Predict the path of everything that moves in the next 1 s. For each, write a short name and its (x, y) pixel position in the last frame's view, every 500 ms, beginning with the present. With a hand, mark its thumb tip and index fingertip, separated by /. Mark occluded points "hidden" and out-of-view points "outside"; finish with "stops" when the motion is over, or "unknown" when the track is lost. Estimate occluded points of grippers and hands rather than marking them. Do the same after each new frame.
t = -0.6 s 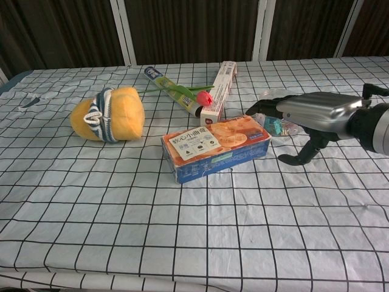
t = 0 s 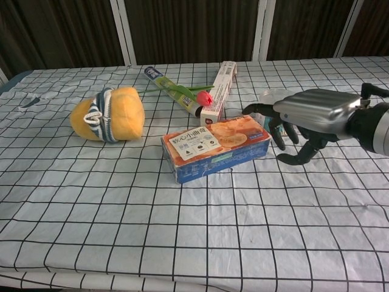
robot hand: (278, 157)/(243, 113) (277, 169)/(244, 129) (278, 166)/(244, 125)

